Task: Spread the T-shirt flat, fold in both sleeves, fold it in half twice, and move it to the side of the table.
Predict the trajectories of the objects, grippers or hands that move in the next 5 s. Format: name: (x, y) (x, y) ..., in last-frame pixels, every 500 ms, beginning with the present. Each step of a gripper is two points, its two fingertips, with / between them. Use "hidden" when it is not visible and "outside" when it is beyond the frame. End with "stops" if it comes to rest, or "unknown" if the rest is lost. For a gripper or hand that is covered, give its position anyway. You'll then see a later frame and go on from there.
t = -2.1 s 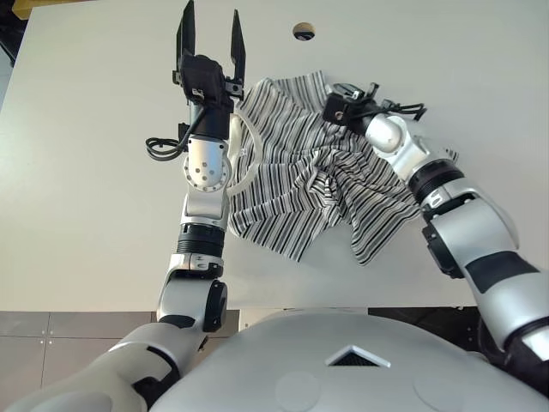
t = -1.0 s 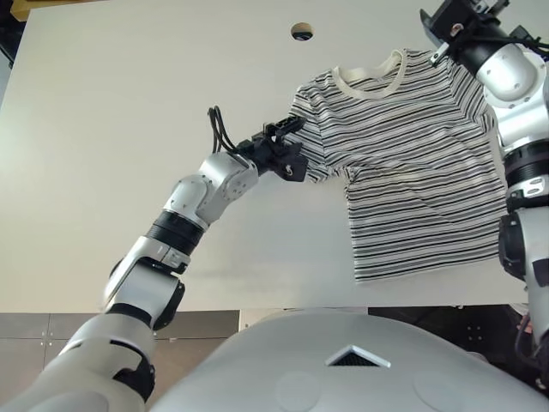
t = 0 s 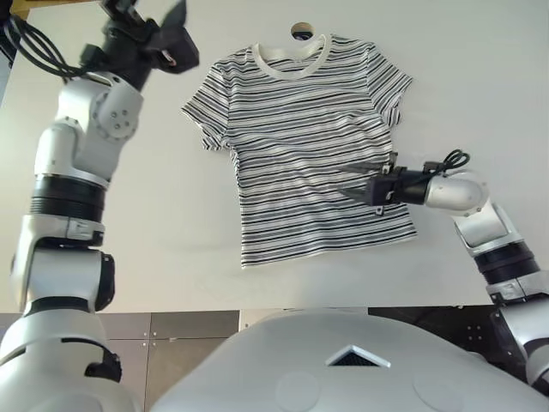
striped T-shirt: (309, 148) (321, 171) (327, 183) (327, 183) (327, 183) (330, 185) (332, 186) stops
left gripper: (144, 0)/(184, 0) (175, 23)/(209, 39) (177, 81)/(205, 95) (192, 136)/(208, 140) (208, 135)/(217, 138) (234, 124)/(240, 126) (260, 113)/(264, 115) (279, 105)/(285, 105) (278, 100)/(293, 101) stops
right gripper: (337, 190)/(335, 168) (345, 205)/(344, 183) (345, 168)/(350, 139) (341, 162)/(347, 133) (341, 161)/(348, 132) (345, 148)/(353, 120) (355, 132)/(365, 105) (391, 104)/(405, 83) (416, 100)/(430, 90) (412, 111)/(417, 107) (381, 112)/(386, 107)

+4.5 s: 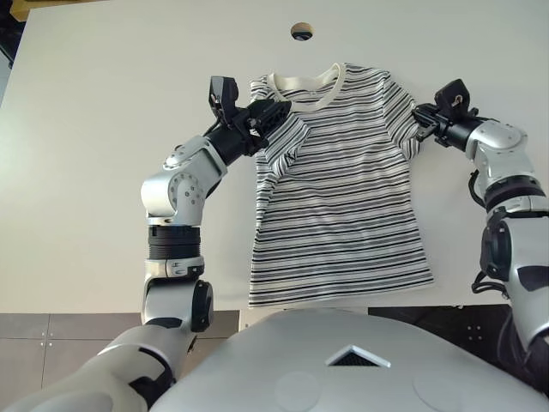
striped T-shirt: (335, 187) (333, 190) (332, 193) (332, 195) (331, 196) (331, 197) (330, 197) (329, 180) (327, 159) (325, 143) (320, 137)
left gripper: (277, 100)/(292, 102) (277, 100)/(292, 102) (277, 100)/(292, 102) (262, 138)/(269, 146) (237, 201)/(231, 218) (240, 249)/(226, 272) (277, 276)/(266, 292) (272, 217)/(267, 227) (263, 138)/(264, 145) (248, 89)/(254, 94) (222, 85)/(235, 90)
right gripper: (412, 111)/(417, 107) (381, 112)/(386, 107) (350, 114)/(355, 107) (368, 153)/(371, 144) (420, 218)/(417, 205) (439, 261)/(433, 247) (413, 268)/(405, 261) (409, 219)/(403, 213) (406, 156)/(403, 150) (401, 108)/(404, 100) (392, 82)/(407, 72)

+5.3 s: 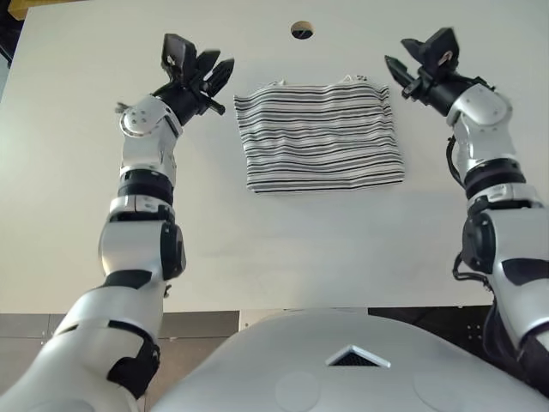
striped T-shirt: (320, 137) (318, 141) (333, 190) (333, 190) (333, 190) (333, 192) (335, 204) (336, 212) (335, 210) (324, 201) (325, 194)
left gripper: (220, 51)/(234, 59) (317, 204)/(309, 215) (264, 142)/(257, 151) (277, 172)/(268, 188) (289, 202)/(279, 225) (299, 229)/(288, 256) (299, 246)/(289, 260) (297, 252)/(289, 256) (286, 213)/(282, 221) (260, 170)/(263, 185) (218, 115)/(228, 117)
right gripper: (384, 56)/(401, 40) (353, 140)/(354, 120) (327, 223)/(323, 205) (350, 225)/(341, 204) (374, 227)/(360, 202) (392, 230)/(375, 205) (390, 239)/(375, 226) (388, 241)/(377, 235) (390, 212)/(383, 201) (365, 179)/(362, 158) (342, 118)/(354, 95)

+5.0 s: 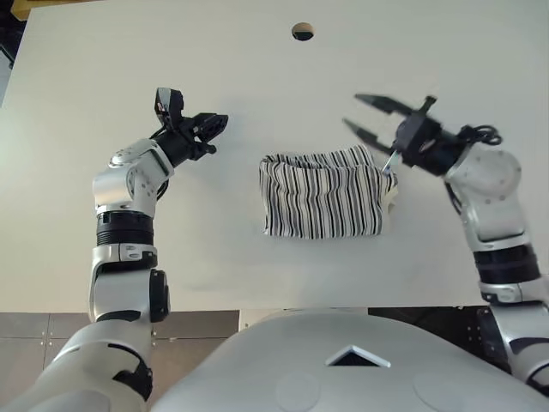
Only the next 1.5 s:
striped T-shirt: (325, 194) (353, 168) (467, 154) (540, 154)
left gripper: (218, 115)/(228, 117) (233, 115)/(244, 118) (246, 66)/(259, 69) outside
right gripper: (342, 118)/(354, 95) (348, 134)/(357, 117) outside outside

